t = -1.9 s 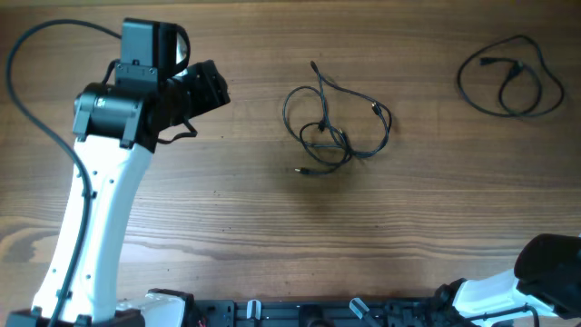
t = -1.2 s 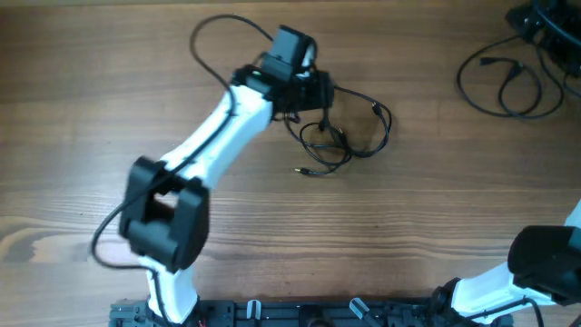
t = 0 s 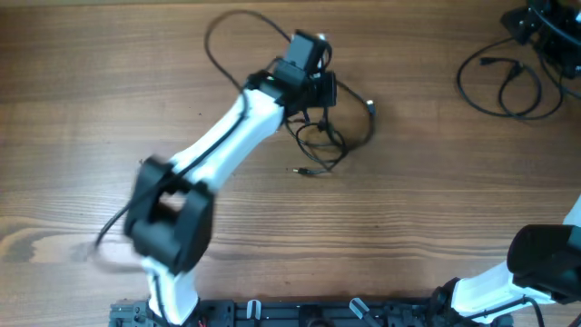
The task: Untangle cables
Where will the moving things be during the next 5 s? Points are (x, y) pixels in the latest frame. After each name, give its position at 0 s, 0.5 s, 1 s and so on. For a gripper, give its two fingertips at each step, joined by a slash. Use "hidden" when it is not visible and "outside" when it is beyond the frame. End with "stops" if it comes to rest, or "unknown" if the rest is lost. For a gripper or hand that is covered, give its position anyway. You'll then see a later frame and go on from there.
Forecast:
black cable with silver plug: (338, 113) (326, 87) (307, 63) (277, 49) (269, 75) (268, 104) (265, 114) (264, 118) (281, 110) (353, 77) (426, 45)
short black cable: (321, 133) (320, 121) (310, 102) (291, 74) (286, 93) (283, 121) (281, 130) (282, 133) (286, 132) (294, 136) (302, 141)
robot's left gripper: (329, 83)/(329, 83) (321, 33)/(321, 33) outside outside outside (223, 47)/(223, 47) (223, 68)/(223, 67) (230, 67)/(229, 67) (223, 87)/(224, 74) (181, 117)/(189, 92) (176, 115)/(192, 93)
robot's right gripper: (501, 17)/(534, 41) (452, 18)/(487, 34) (397, 38)/(431, 46) (343, 60)/(375, 59) (327, 50)/(357, 58) (303, 67)/(323, 57) (259, 90)/(264, 68) (253, 84)/(255, 77) (268, 69)/(269, 69) (316, 7)/(316, 7) outside

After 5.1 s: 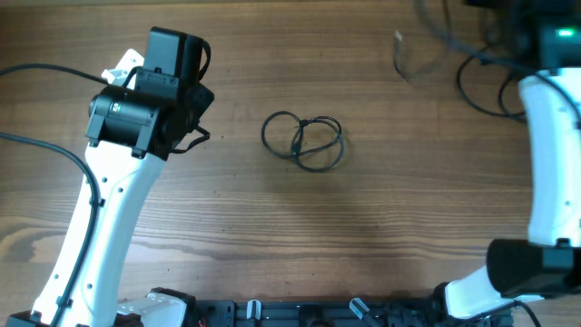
black cable with silver plug: (440, 38) (531, 78) (544, 120) (541, 111) (536, 109) stops
short black cable: (303, 142) (303, 142) (303, 142) (303, 142) (303, 142) (303, 142) (303, 142) (345, 119) (436, 69) (508, 107) (540, 151)
robot's left gripper: (176, 114)/(193, 94) (179, 115)/(197, 95) (189, 116)/(206, 98) (195, 113)/(215, 95) (189, 96)/(209, 78) (189, 96)/(209, 79) (189, 96)/(209, 79) (188, 96)/(210, 78) (188, 98)/(210, 79) (187, 98)/(210, 79) (181, 105)/(218, 74)
robot's right gripper: outside outside outside (571, 42)/outside (396, 61)/(432, 62) (330, 113)/(353, 96) (323, 128)/(334, 113) (321, 128)/(322, 128) (442, 47)/(442, 47) outside (565, 97)/outside

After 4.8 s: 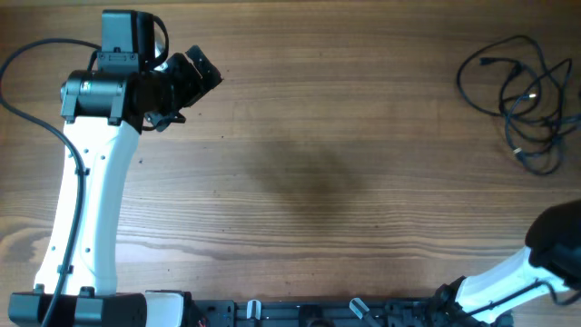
short black cable: (549, 144) (527, 162) stops
robot's left gripper: (181, 104)/(218, 73) (181, 105)/(218, 74) (181, 105)/(218, 74) (181, 105)/(218, 74) (181, 105)/(218, 74) (181, 105)/(218, 74) (181, 105)/(218, 74) (181, 105)/(218, 74) (165, 99)/(206, 70) (145, 126)/(190, 110) (155, 166)/(195, 158)
robot's right gripper: outside (547, 78)/outside (465, 83)/(517, 87) (466, 104)/(524, 107) (429, 136)/(492, 112) (416, 163)/(469, 151) (409, 172)/(457, 163) stops

